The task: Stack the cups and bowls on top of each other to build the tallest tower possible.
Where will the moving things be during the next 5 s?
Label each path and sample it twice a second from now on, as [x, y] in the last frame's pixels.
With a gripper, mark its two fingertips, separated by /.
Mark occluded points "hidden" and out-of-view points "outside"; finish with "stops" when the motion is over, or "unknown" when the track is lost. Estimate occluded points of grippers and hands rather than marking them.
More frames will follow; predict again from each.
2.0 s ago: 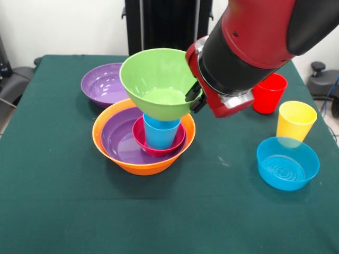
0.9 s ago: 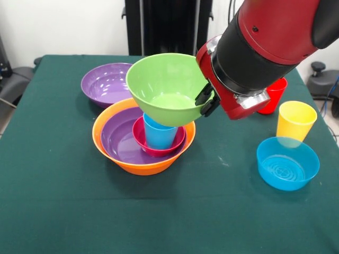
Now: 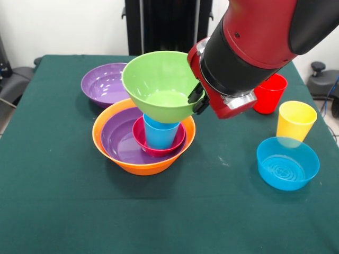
green bowl: [163, 86] [166, 89] [164, 95] [161, 95] [152, 91] [145, 85] [147, 87] [151, 89] [154, 90] [155, 91] [156, 91]
robot gripper: [189, 101]/[195, 112] [193, 104]/[199, 115] [191, 108]/[197, 119] [187, 109]/[193, 120] [177, 105]/[183, 117] [170, 101]/[176, 112] [172, 101]/[178, 112] [176, 104]/[182, 114] [179, 105]/[184, 116] [180, 105]/[186, 116] [182, 106]/[188, 116]

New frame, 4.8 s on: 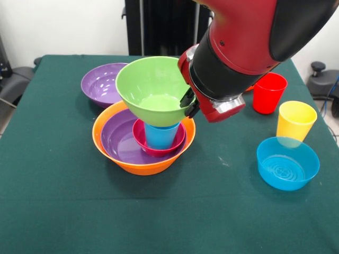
green bowl: [156, 91] [157, 91] [161, 92] [164, 93] [167, 94] [167, 94] [167, 94] [166, 94] [164, 94] [163, 94] [174, 112]
robot gripper: [181, 105]/[187, 116] [183, 106]/[189, 116] [187, 107]/[192, 117] [190, 108]/[196, 118] [193, 108]/[199, 119] [193, 108]/[199, 119] [193, 108]/[198, 119] [192, 108]/[198, 119] [190, 108]/[196, 119] [189, 108]/[195, 119] [184, 101]/[196, 123]

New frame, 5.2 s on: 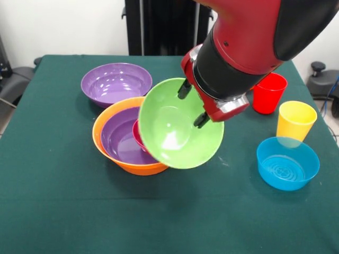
green bowl: [181, 123] [156, 127] [149, 128] [149, 128] [149, 128] [149, 128] [150, 128] [150, 128] [152, 127] [154, 127] [145, 128]
robot gripper: [181, 97]/[197, 126] [168, 89]/[184, 119] [163, 83]/[179, 114] [164, 77]/[180, 108] [168, 100]/[185, 130] [172, 110]/[190, 139] [174, 114]/[191, 141] [172, 122]/[189, 149] [174, 126]/[191, 153] [176, 127]/[193, 153] [178, 128]/[196, 153]

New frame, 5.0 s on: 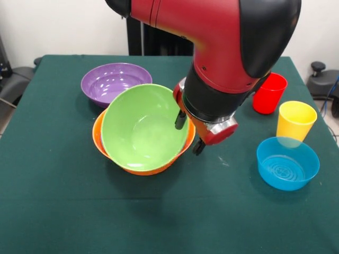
green bowl: [145, 128] [149, 128] [152, 128] [164, 110] [163, 110] [163, 105] [165, 96] [161, 95] [154, 86] [150, 78] [149, 80]
robot gripper: [178, 128]/[196, 153] [185, 131]/[204, 156] [188, 132]/[204, 156] [186, 136]/[193, 146] [184, 134]/[190, 145] [187, 123]/[193, 135] [191, 110]/[198, 122] [188, 107]/[194, 119] [178, 99]/[183, 111] [173, 91]/[178, 103] [171, 93]/[177, 105]

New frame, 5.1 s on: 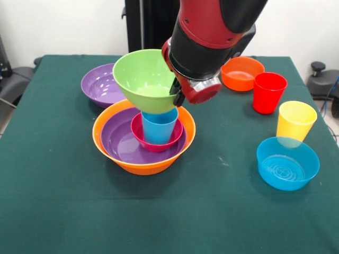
green bowl: [148, 81] [147, 88] [147, 88] [148, 89] [152, 89] [159, 90] stops
robot gripper: [171, 94]/[176, 105] [169, 99]/[175, 111] [169, 100]/[175, 112] [170, 100]/[175, 112] [175, 101]/[180, 112] [182, 101]/[188, 113] stops

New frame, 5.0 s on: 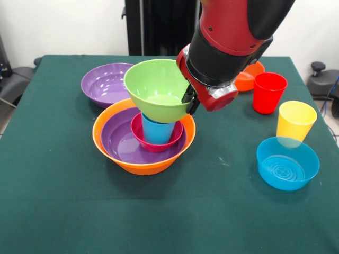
green bowl: [160, 91] [160, 90] [159, 89] [156, 90] [150, 94] [147, 96] [146, 95] [147, 94] [149, 92] stops
robot gripper: [183, 102]/[189, 113] [183, 102]/[188, 113] [182, 101]/[187, 112] [179, 102]/[184, 113] [172, 106]/[177, 117] [168, 110]/[173, 121] [168, 110]/[173, 120] [168, 107]/[174, 118] [169, 105]/[174, 116] stops

